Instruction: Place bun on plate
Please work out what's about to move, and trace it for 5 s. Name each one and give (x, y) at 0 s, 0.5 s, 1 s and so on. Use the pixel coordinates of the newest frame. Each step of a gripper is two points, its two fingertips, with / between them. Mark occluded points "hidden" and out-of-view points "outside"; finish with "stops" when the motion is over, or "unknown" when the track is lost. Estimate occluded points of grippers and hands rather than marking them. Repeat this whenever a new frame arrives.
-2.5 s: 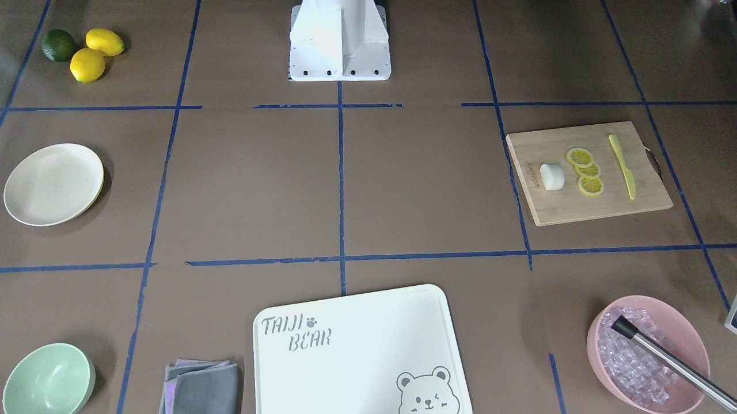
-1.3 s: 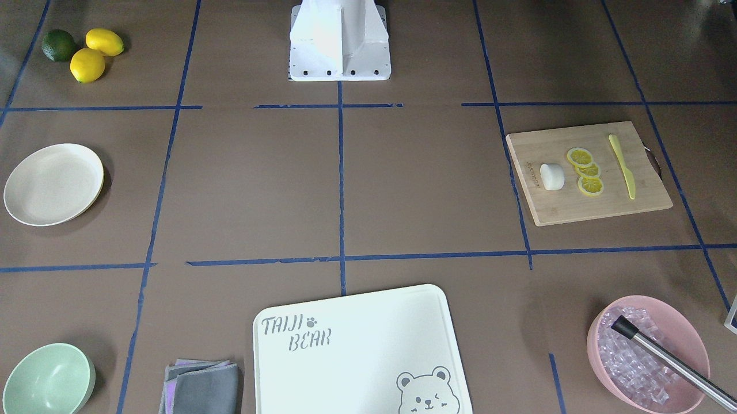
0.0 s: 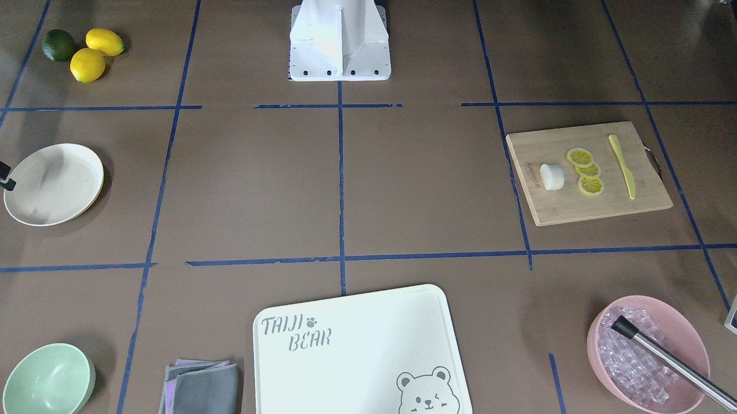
cream round plate: (53, 184) (53, 184) (53, 185) (54, 185) (51, 184) (123, 200) (218, 208) (318, 200) (330, 192) (335, 190) (337, 190)
robot's right gripper: (14, 188)/outside (31, 185)/outside (28, 188)/(3, 188) (21, 188)/(17, 188) (8, 183)/(6, 183) (51, 202)/(50, 202) (194, 206)/(192, 206) (278, 193)/(276, 193) (293, 184)/(292, 184) (299, 180)/(296, 180) (309, 179)/(287, 179)

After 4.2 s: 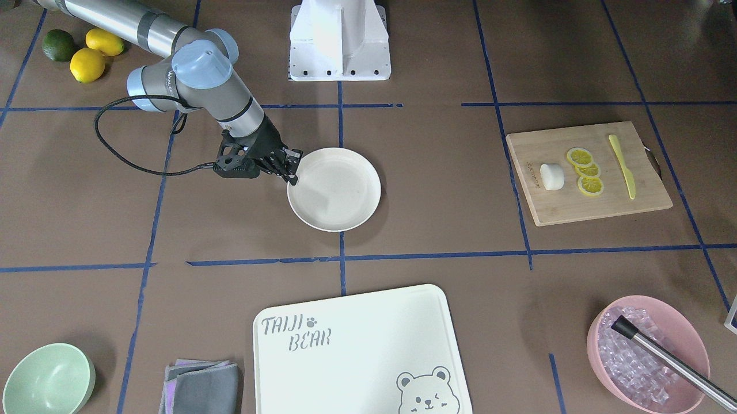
robot's left gripper: outside outside outside outside/(726, 129) (657, 132)/(617, 134) (587, 150)/(551, 155) (574, 168)/(540, 173) (569, 169)/(536, 174) (564, 170)/(536, 174) (558, 172)/(541, 175) (556, 173)/(544, 175)
robot's right gripper: (296, 182)/(294, 182) (301, 180)/(296, 180) (309, 178)/(278, 177) (282, 179)/(243, 176) (223, 185)/(176, 184) (141, 192)/(88, 195) (67, 189)/(12, 195) (50, 187)/outside stops

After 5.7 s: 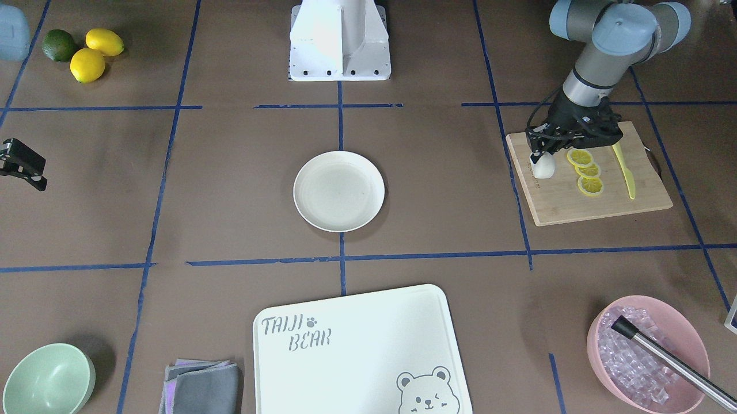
white bun: (542, 166) (471, 158) (421, 162) (386, 174) (351, 186) (336, 191) stops
robot's left gripper: (542, 161)/(533, 162) (479, 148)/(469, 150) (389, 158)/(379, 161) (342, 176)/(332, 178) (337, 185)/(327, 187) (344, 185)/(328, 189) (352, 182)/(323, 188) (379, 168)/(338, 177) (468, 158)/(423, 162) (582, 162)/(533, 163) (724, 159)/(671, 157)
robot's right gripper: (43, 186)/outside (30, 177)/outside (19, 173)/outside (17, 172)/outside (14, 173)/outside (13, 173)/outside (11, 173)/outside outside outside outside outside

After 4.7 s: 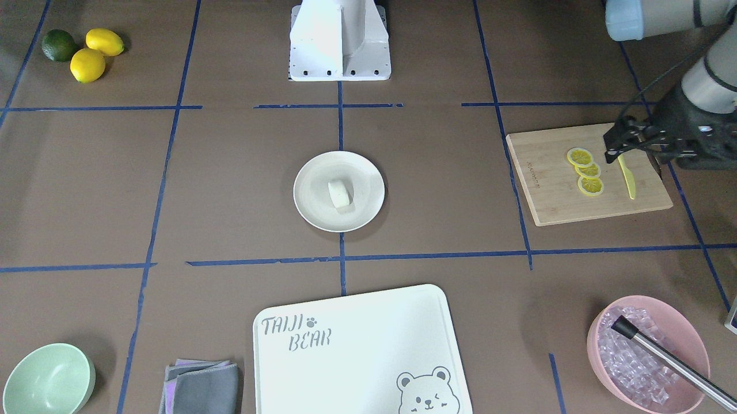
robot's left gripper: (652, 161)/(602, 161) outside/(725, 155) outside outside stops

